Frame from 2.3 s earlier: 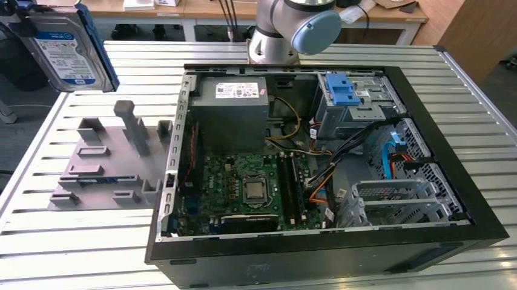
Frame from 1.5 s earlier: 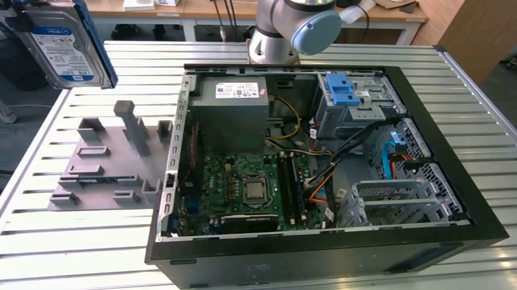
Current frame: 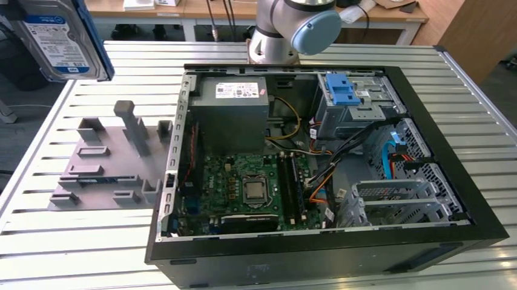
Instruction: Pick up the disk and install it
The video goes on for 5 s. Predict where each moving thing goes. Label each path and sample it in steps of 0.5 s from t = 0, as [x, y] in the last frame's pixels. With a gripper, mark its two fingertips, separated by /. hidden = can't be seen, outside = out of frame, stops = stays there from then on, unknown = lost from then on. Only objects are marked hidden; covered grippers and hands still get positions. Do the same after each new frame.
hard disk in blue caddy: [59, 35] [57, 31] [55, 28] [53, 24] [51, 21] [49, 18] [48, 14] [46, 11] stops
gripper: [32, 16]/[23, 25] [29, 12]/[20, 20] [26, 7]/[17, 15] [23, 2]/[14, 11] outside/[11, 6] outside/[7, 1] outside outside outside stops

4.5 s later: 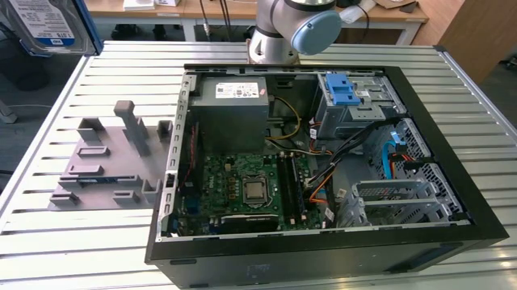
hard disk in blue caddy: [44, 7] [46, 7] [47, 8] [48, 8] [50, 9] [52, 10] [54, 11] [57, 12] [60, 12] [62, 13] [65, 14]

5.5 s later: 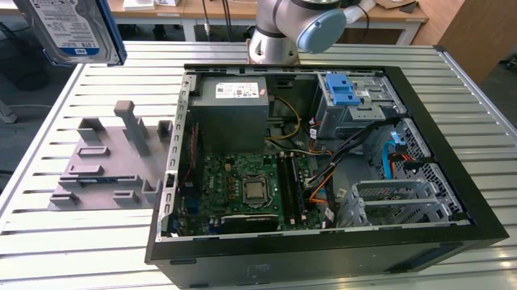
hard disk in blue caddy: [68, 15] [71, 15] [76, 16] [80, 16] [83, 16] [88, 16] [92, 16] [98, 16] [101, 16] [104, 17] [107, 18]

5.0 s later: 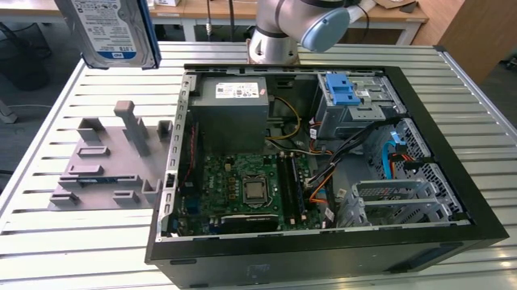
hard disk in blue caddy: [107, 18] [111, 19] [115, 21] [119, 22] [123, 24] [126, 25] [130, 25] [134, 26] [138, 27] [142, 28] [147, 30]
gripper: outside outside/[71, 0] outside/[73, 2] outside/[77, 4] outside/[82, 6] outside/[85, 8] outside/[89, 8] outside/[93, 8] outside/[99, 10] [111, 0]/[105, 11] [116, 2]/[110, 13]

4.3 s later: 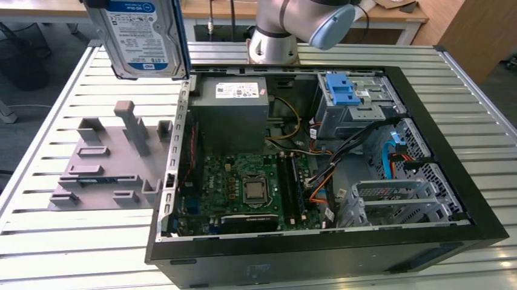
hard disk in blue caddy: [141, 27] [145, 29] [150, 31] [154, 33] [159, 34] [161, 35] [163, 35] [165, 35] [168, 35] [172, 35] [175, 35]
gripper: outside/[102, 10] [114, 1]/[108, 12] [119, 3]/[113, 14] [123, 4]/[118, 16] [128, 6]/[123, 17] [132, 7]/[126, 18] [133, 7]/[127, 18] [135, 7]/[130, 19] [139, 7]/[133, 19] [142, 7]/[137, 19] [146, 7]/[141, 19]

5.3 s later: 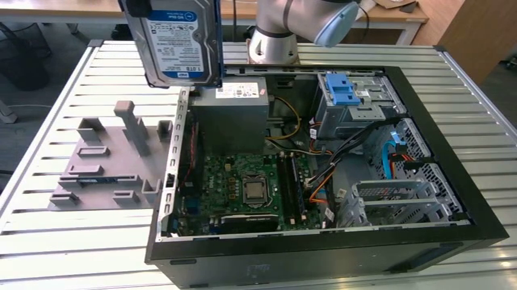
hard disk in blue caddy: [177, 35] [180, 35] [184, 35] [187, 35] [193, 35] [200, 36] [207, 37] [214, 38] [219, 39] [225, 40] [230, 41]
gripper: [148, 7]/[143, 19] [151, 8]/[146, 19] [154, 8]/[149, 19] [157, 8]/[153, 19] [162, 8]/[158, 19] [170, 8]/[167, 20] [178, 9]/[175, 21] [184, 11]/[181, 22] [191, 12]/[188, 24] [196, 13]/[194, 25] [203, 14]/[201, 26]

